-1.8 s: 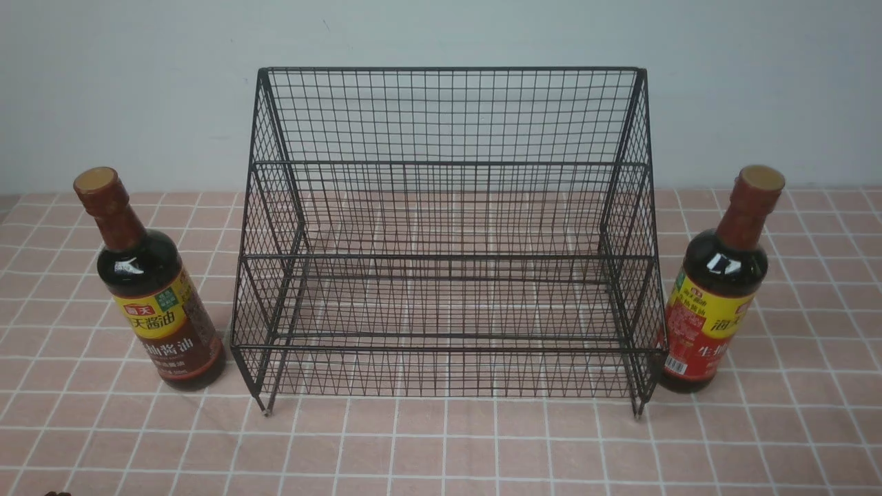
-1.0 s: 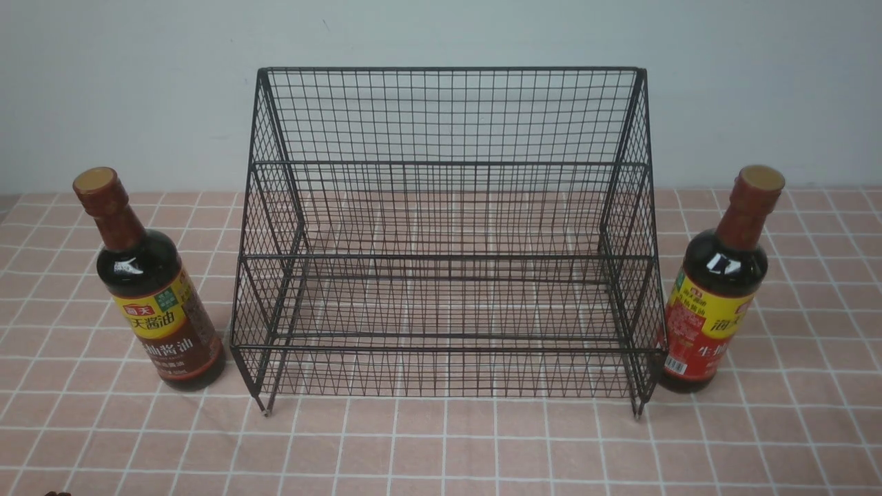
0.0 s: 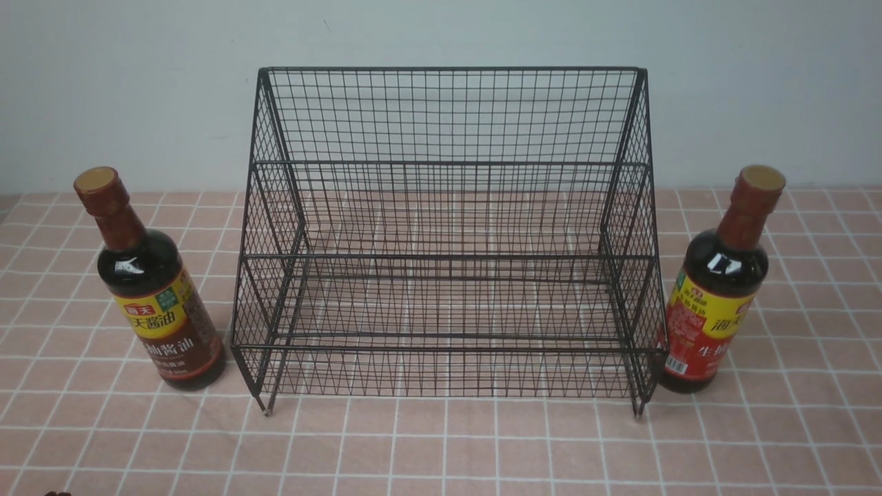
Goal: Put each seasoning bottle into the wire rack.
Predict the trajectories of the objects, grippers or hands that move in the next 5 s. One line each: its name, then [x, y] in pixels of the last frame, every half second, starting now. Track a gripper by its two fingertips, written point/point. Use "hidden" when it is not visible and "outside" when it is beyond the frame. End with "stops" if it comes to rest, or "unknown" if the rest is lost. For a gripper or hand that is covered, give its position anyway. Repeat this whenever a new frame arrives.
soy sauce bottle with red label: [717, 287] [717, 287] [717, 287] [717, 287] [723, 287] [723, 249] [697, 156] [633, 106] [550, 137] [532, 193] [532, 210]
robot's right gripper: outside outside outside [731, 150]/[792, 137] [718, 200]/[756, 192] [779, 100]/[813, 85] outside outside [510, 29]/[533, 12] [508, 99]/[530, 89] [511, 118]/[534, 105]

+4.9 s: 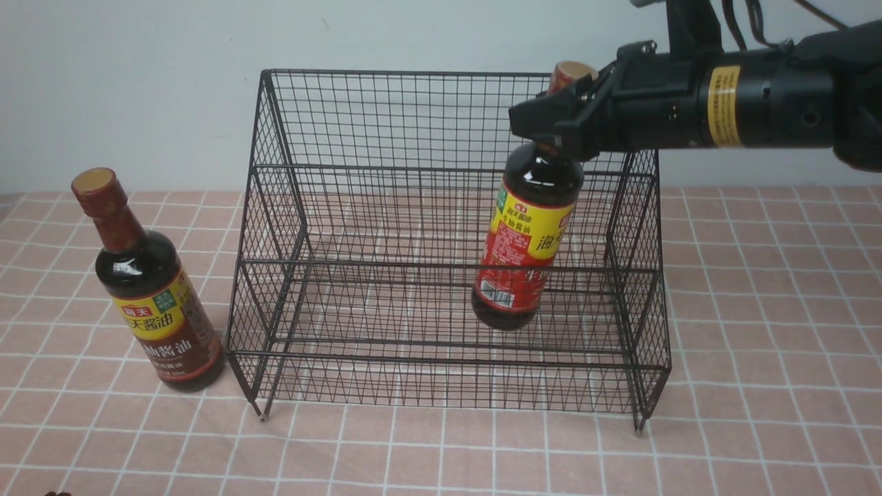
soy sauce bottle with red label: [535, 208] [521, 215] [508, 223] [500, 227] stops
robot's right gripper: [513, 115]/[535, 105] [492, 123]/[522, 102] outside outside outside outside outside outside outside outside outside

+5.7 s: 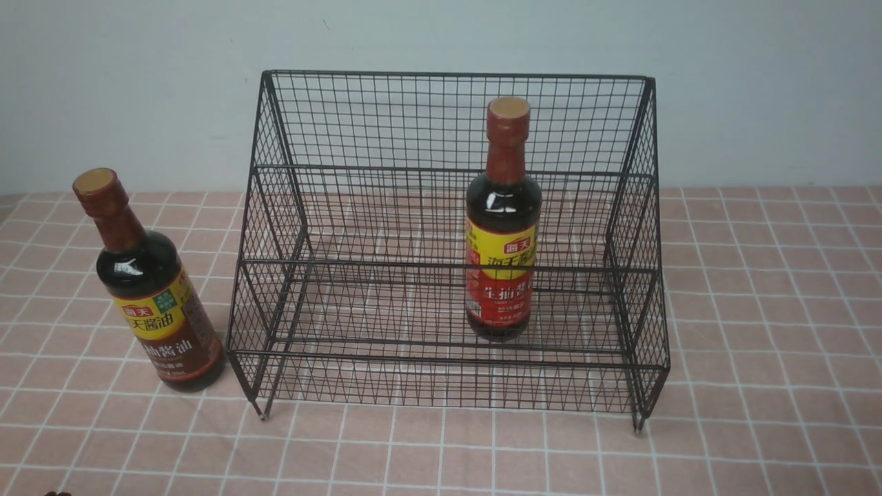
soy sauce bottle with brown label: [152, 288] [152, 288] [152, 288] [152, 288] [152, 288] [154, 288] [137, 243] [154, 163] [266, 130] [306, 165] [290, 208]
robot's left gripper: outside outside outside outside outside/[16, 95] [57, 164]/[136, 149] [106, 175]/[140, 172] outside outside outside [267, 75]/[300, 79]

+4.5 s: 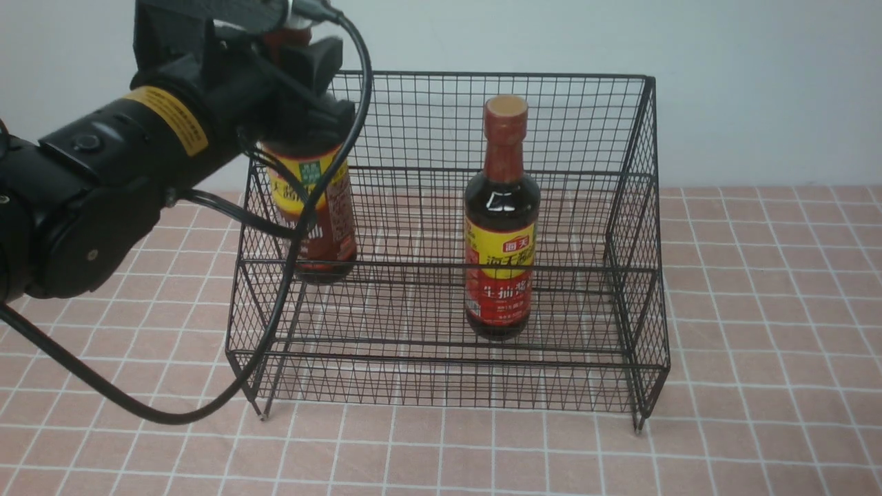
soy sauce bottle with brown label: [306, 165] [290, 208] [307, 229] stops
robot's left gripper: outside [267, 75]/[300, 79] [241, 35]/[298, 40] [10, 92]/[11, 92] outside outside outside outside stops

